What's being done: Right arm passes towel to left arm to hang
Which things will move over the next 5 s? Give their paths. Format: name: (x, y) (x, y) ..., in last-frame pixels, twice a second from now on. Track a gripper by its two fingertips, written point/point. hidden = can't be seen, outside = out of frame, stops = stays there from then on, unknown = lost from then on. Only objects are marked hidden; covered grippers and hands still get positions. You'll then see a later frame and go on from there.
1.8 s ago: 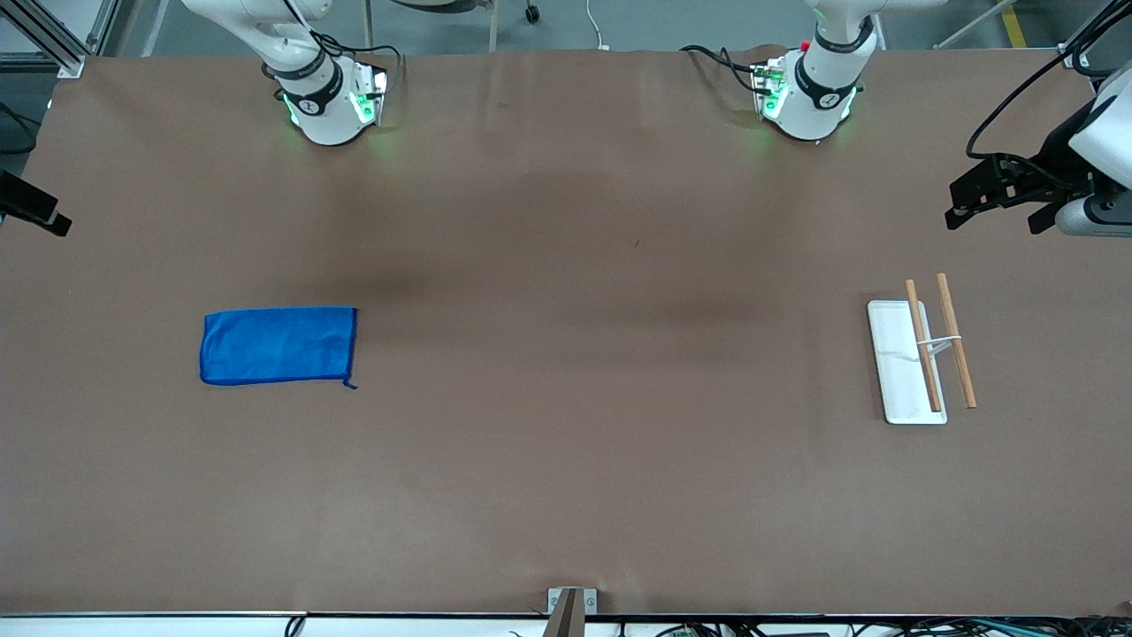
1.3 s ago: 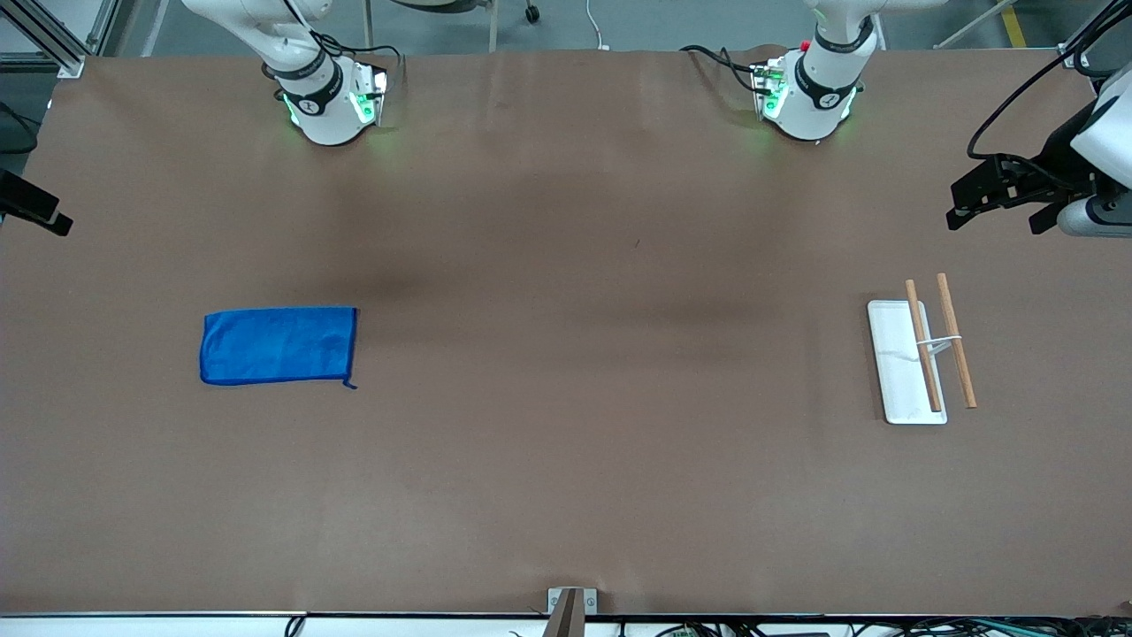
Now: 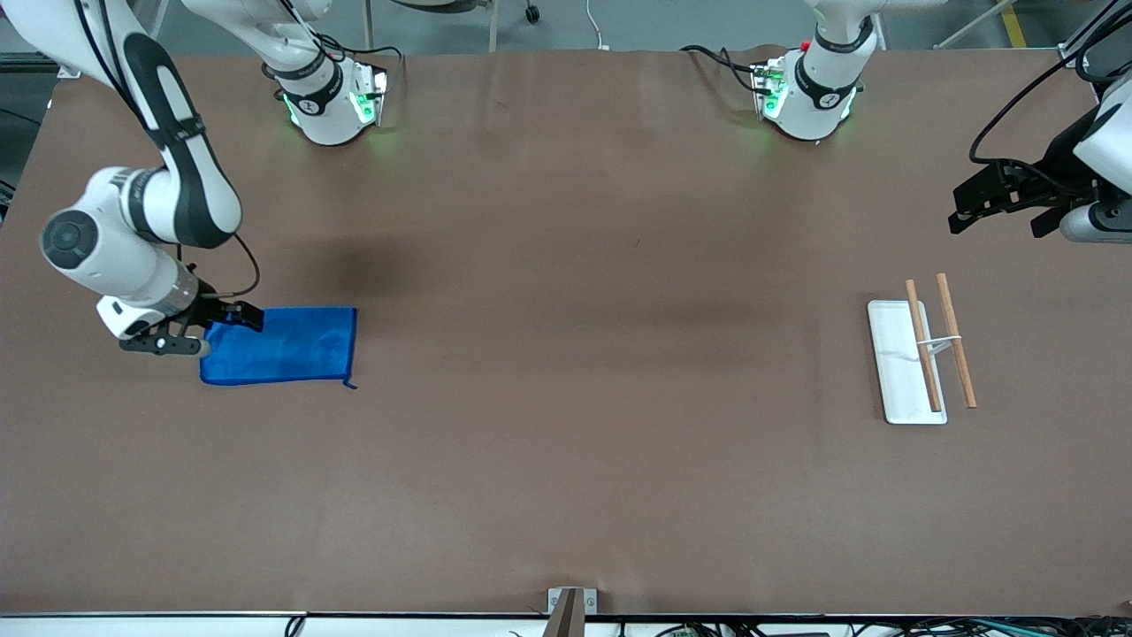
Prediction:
blue towel: (278, 345) (278, 345) (278, 345) (278, 345) (282, 342) (292, 332) (346, 316) (455, 288) (559, 238) (616, 207) (646, 194)
robot's left gripper: (955, 227)/(1029, 230) (955, 227)/(1030, 230) (955, 227)/(1029, 230) (954, 227)/(1028, 230) (951, 226)/(1026, 230) (948, 226)/(1022, 230) (891, 213)/(958, 227) (792, 208)/(828, 237) (735, 204)/(745, 225) (701, 200)/(695, 219) (682, 198)/(666, 214)
robot's right gripper: (209, 323)/(256, 326) (235, 334)/(278, 336) (246, 331)/(286, 333) (258, 334)/(280, 335) (266, 327)/(273, 327) (256, 318)/(261, 317) (326, 299)/(329, 299) (437, 278)/(439, 277) (548, 219)/(550, 218) (607, 179)/(608, 177) (634, 176)/(635, 174)

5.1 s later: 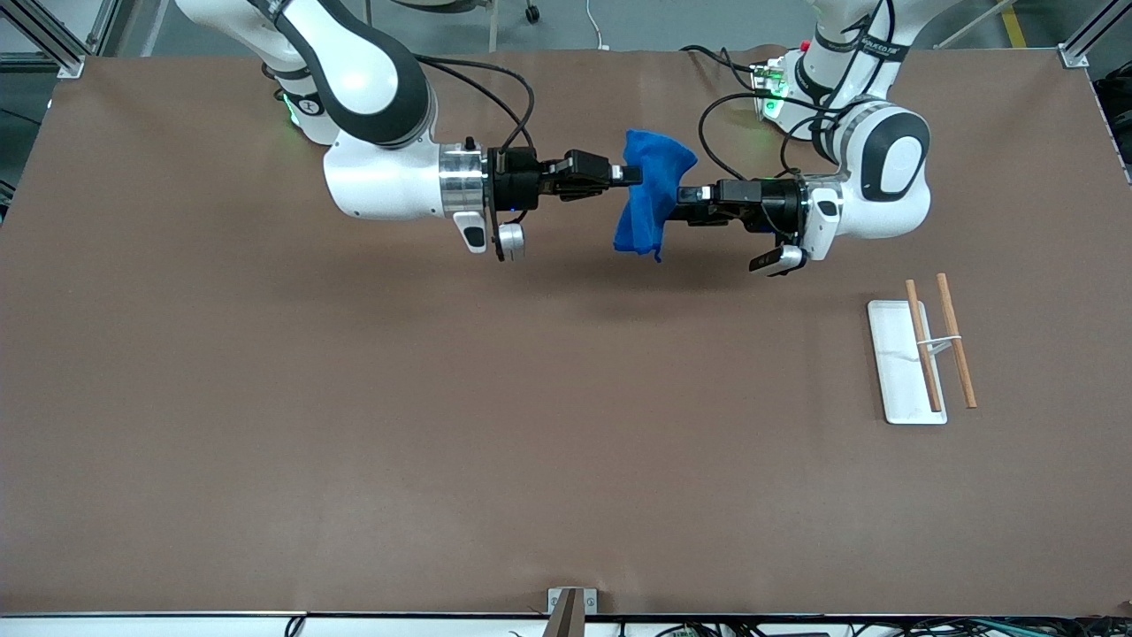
blue towel: (653, 191) (658, 194) (663, 198) (667, 225) (726, 276) (839, 314) (921, 335) (968, 333) (944, 335) (922, 336) (922, 336)
robot's left gripper: (679, 197)/(664, 212) (678, 202)/(664, 213) (682, 218)/(681, 219) (688, 229)/(687, 229) (742, 242)/(742, 243) (881, 282)/(881, 283) (993, 325)/(993, 325) (1067, 324)/(1068, 323) (1091, 336)/(1097, 328) (1063, 327)/(1106, 328) (1019, 284)/(1083, 291)
robot's right gripper: (640, 175)/(641, 174) (645, 178)/(646, 176) (645, 177)/(646, 176) (640, 185)/(644, 179) (513, 249)/(547, 231) (319, 316)/(371, 305) (157, 306)/(220, 307) (29, 246)/(97, 257) (13, 220)/(84, 231) stops

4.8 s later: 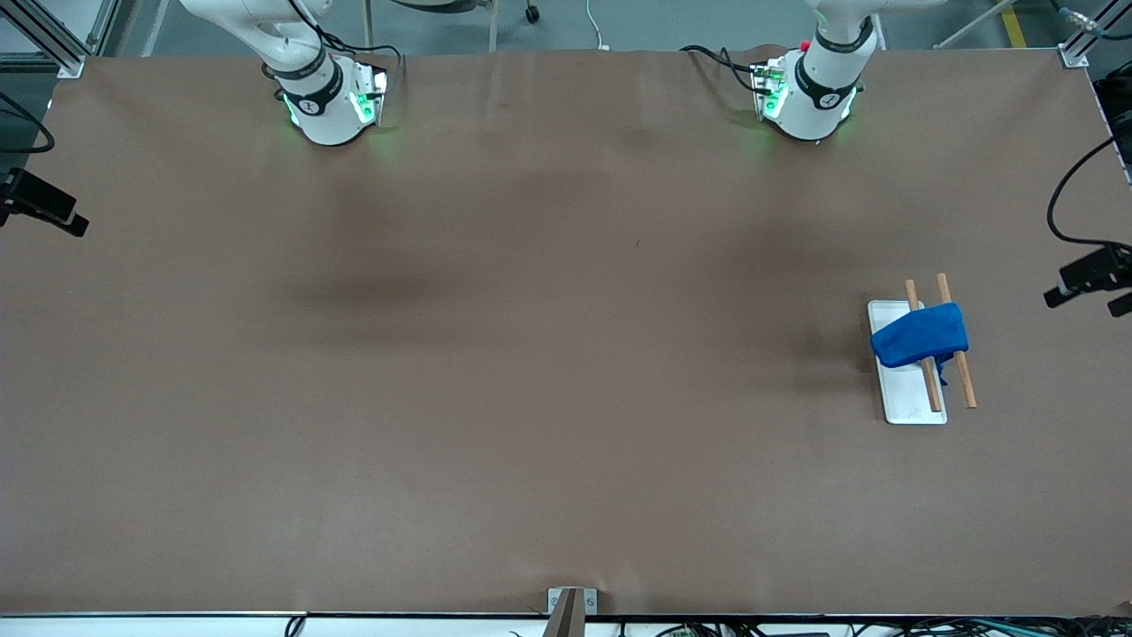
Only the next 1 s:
robot's left gripper: (1047, 301)/(1106, 309) (976, 255)/(1048, 260) (999, 213)/(1079, 219)

